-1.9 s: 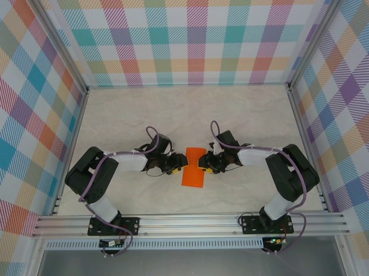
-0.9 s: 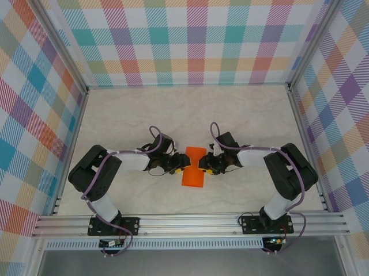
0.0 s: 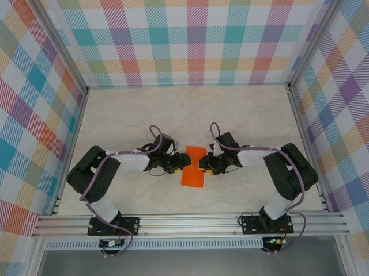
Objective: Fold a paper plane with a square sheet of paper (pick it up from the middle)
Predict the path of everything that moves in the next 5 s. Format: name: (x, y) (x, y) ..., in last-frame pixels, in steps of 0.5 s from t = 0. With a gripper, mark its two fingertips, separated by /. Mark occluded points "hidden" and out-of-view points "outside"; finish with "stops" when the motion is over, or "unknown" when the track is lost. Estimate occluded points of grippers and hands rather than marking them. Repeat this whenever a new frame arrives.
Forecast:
robot's left gripper: (183, 168)/(191, 164) (185, 168)/(192, 164) (186, 166)/(193, 162) (188, 163)/(192, 160) (188, 162)/(191, 160) (188, 163)/(190, 161) (188, 164)/(190, 162) (187, 164)/(190, 163) (187, 164)/(190, 162) (170, 161)/(178, 157) (168, 168)/(174, 165)
robot's right gripper: (199, 168)/(203, 171) (199, 168)/(203, 171) (198, 168)/(203, 171) (199, 167)/(205, 170) (198, 172)/(207, 170) (186, 190)/(197, 180) (181, 190)/(191, 179) (186, 183)/(193, 177) (191, 180)/(192, 179) (193, 178)/(193, 178) (193, 175)/(193, 175)

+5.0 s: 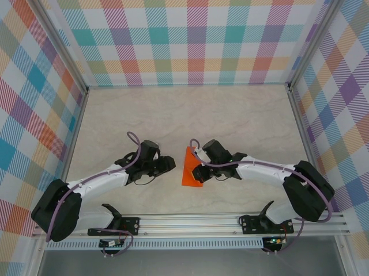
robot's left gripper: (168, 168)/(174, 165) (175, 171)/(181, 169) (178, 171)/(184, 169) (178, 171)/(184, 169) (179, 172)/(185, 170) (180, 172)/(185, 170) (180, 172)/(186, 170) (181, 171)/(186, 169) stops
robot's right gripper: (193, 175)/(193, 175) (199, 172)/(199, 172) (201, 173)/(201, 173) stops

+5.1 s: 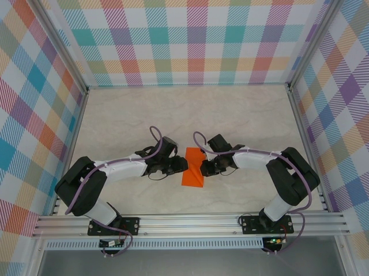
robot's left gripper: (182, 169)/(187, 168) (182, 169)/(187, 168) (183, 168)/(187, 166) (194, 163)/(194, 162) (194, 164)/(195, 164) (193, 168)/(194, 167) stops
robot's right gripper: (202, 173)/(203, 172) (202, 172)/(203, 172) (202, 172)/(203, 172) (202, 172)/(203, 172) (202, 172)/(203, 172) (202, 172)/(203, 172) (201, 170)/(205, 169) (196, 173)/(198, 173) (195, 178)/(197, 178) (197, 181)/(198, 181) (200, 184)/(201, 184)

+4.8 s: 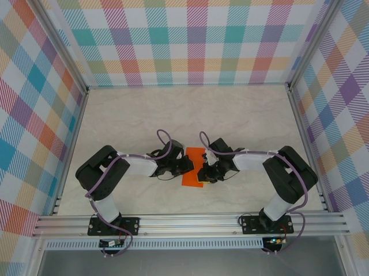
robot's left gripper: (193, 169)/(193, 168) (193, 169)/(193, 169) (193, 169)/(193, 168) (193, 169)/(193, 169) (193, 169)/(193, 169) (193, 169)/(193, 169) (192, 169)/(194, 169) (194, 174)/(195, 173) (191, 172)/(193, 172) (187, 167)/(188, 167) (182, 162)/(183, 162)

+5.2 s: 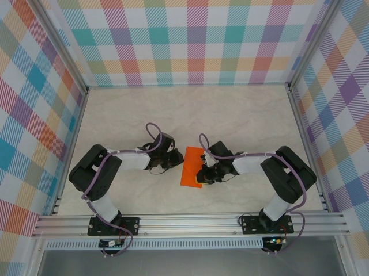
robot's left gripper: (180, 161)/(182, 160) (187, 166)/(189, 165) (187, 168)/(189, 168) stops
robot's right gripper: (197, 183)/(197, 183) (197, 182)/(197, 183) (194, 178)/(195, 178) (191, 178)/(193, 178) (198, 186)/(199, 187) (200, 185)/(205, 186) (199, 171)/(207, 173) (200, 172)/(205, 174) (198, 168)/(204, 170) stops

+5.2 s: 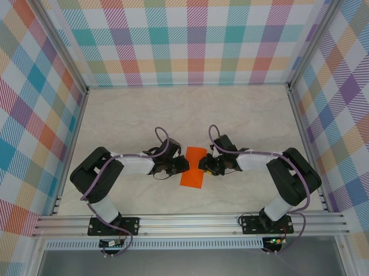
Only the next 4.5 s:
folded orange paper: (194, 167) (194, 167) (194, 167) (194, 167) (194, 167) (194, 167) (193, 167) (195, 165) (210, 155) (225, 155)
robot's left gripper: (187, 169)/(188, 168) (187, 169)/(188, 168) (187, 169)/(188, 168) (187, 169)/(188, 168) (187, 169)/(188, 168) (187, 169)/(188, 168) (187, 169)/(188, 168) (184, 168)/(187, 167) (165, 160)/(173, 157) (146, 168)/(158, 163)
robot's right gripper: (199, 168)/(203, 171) (198, 171)/(203, 174) (200, 168)/(206, 171) (199, 167)/(205, 169) (199, 167)/(204, 170) (198, 170)/(202, 172) (197, 172)/(200, 174) (198, 172)/(199, 172) (214, 160)/(214, 160) (226, 162)/(227, 162)

